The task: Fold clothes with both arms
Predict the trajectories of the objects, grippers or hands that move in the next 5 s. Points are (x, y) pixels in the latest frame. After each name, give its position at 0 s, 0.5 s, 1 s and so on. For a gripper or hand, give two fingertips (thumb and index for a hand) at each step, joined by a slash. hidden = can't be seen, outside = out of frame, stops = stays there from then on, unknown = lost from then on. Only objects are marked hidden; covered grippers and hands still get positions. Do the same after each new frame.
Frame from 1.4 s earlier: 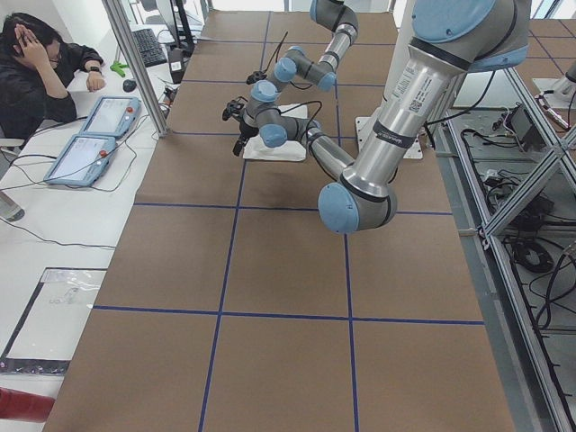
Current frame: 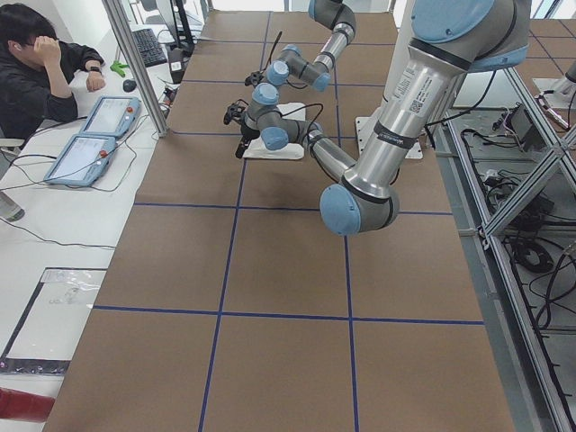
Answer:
hand on the left: (35, 50)/(39, 39) (38, 47)/(41, 36) (40, 45)/(44, 32) (47, 46)/(51, 35) (61, 50)/(64, 45) (53, 49)/(57, 43) (45, 47)/(49, 42) (38, 46)/(42, 41) (37, 46)/(42, 41) (35, 47)/(40, 42) (32, 49)/(38, 43)
hand on the right: (87, 86)/(92, 90) (88, 87)/(92, 90) (88, 87)/(92, 91) (88, 87)/(92, 91) (87, 86)/(92, 90) (87, 86)/(92, 90) (87, 86)/(92, 91) (87, 86)/(92, 91) (86, 85)/(91, 90) (81, 81)/(85, 86) (75, 77)/(80, 83)
robot's left gripper: (239, 157)/(248, 142) (240, 161)/(249, 145) (243, 157)/(252, 141) (266, 149)/(272, 133) (274, 150)/(280, 135) (261, 151)/(267, 137) (234, 157)/(239, 145) (212, 151)/(219, 138) (211, 152)/(220, 138) (211, 158)/(220, 143) (211, 159)/(221, 144)
robot's right gripper: (256, 114)/(257, 114) (253, 111)/(257, 108) (241, 101)/(252, 90) (246, 84)/(254, 73) (247, 82)/(255, 72) (247, 81)/(255, 71) (247, 81)/(255, 71) (250, 86)/(258, 76) (246, 105)/(259, 96) (251, 112)/(263, 103) (269, 121)/(277, 108)

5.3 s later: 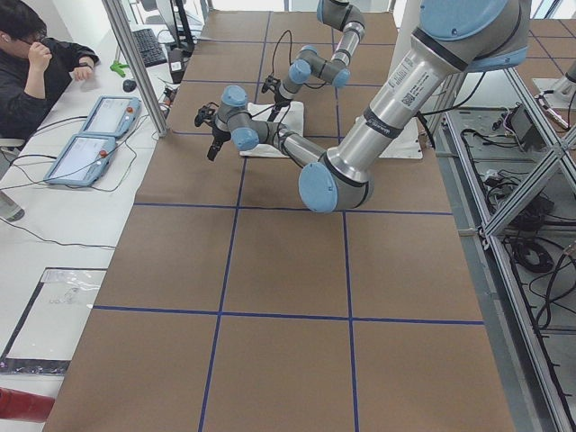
hand on the left: (31, 50)/(37, 43) (30, 62)/(37, 58) (30, 75)/(38, 74) (28, 82)/(37, 83) (25, 80)/(34, 83) stops
hand on the right: (72, 74)/(76, 80) outside outside outside outside (39, 58)/(41, 65) outside outside outside outside outside
robot's left gripper: (211, 159)/(221, 144) (212, 158)/(221, 143) (212, 155)/(221, 140) (215, 152)/(225, 137) (208, 165)/(223, 149) (186, 204)/(207, 186) (193, 253)/(211, 229) (206, 276)/(223, 250) (229, 294)/(244, 266) (231, 302)/(244, 272) (230, 307)/(243, 276)
robot's right gripper: (269, 122)/(275, 109) (255, 120)/(261, 105) (239, 110)/(246, 96) (233, 100)/(238, 87) (238, 62)/(239, 50) (252, 24)/(250, 14) (274, 13)/(273, 3) (282, 15)/(281, 7) stops

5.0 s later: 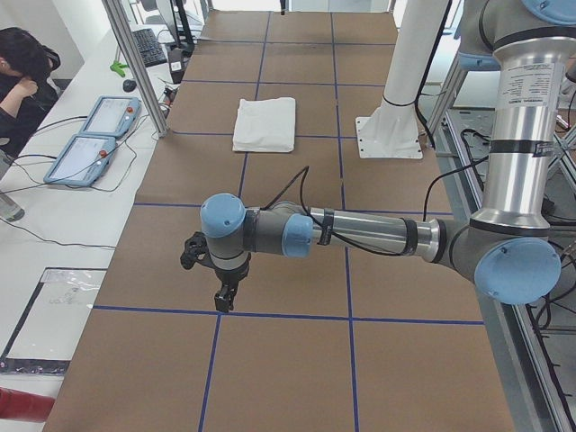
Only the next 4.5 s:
hand on the left: (23, 78)/(32, 82) (25, 77)/(32, 81) (27, 75)/(32, 79) (25, 67)/(30, 71) (16, 50)/(23, 51) (3, 39)/(9, 37) (1, 41)/(4, 35) (79, 61)/(88, 62) (105, 65)/(117, 68) (108, 64)/(121, 66)
hand on the right: outside outside outside (39, 70)/(44, 72) (30, 44)/(32, 39) (25, 40)/(23, 36) (40, 61)/(41, 66) (56, 79)/(61, 83) (59, 82)/(65, 86) (59, 83)/(65, 87)
robot's left gripper: (230, 307)/(243, 276) (235, 306)/(247, 275) (236, 306)/(247, 275) (236, 306)/(247, 274) (236, 308)/(247, 276) (236, 308)/(247, 276) (236, 308)/(247, 277) (238, 309)/(248, 277) stops

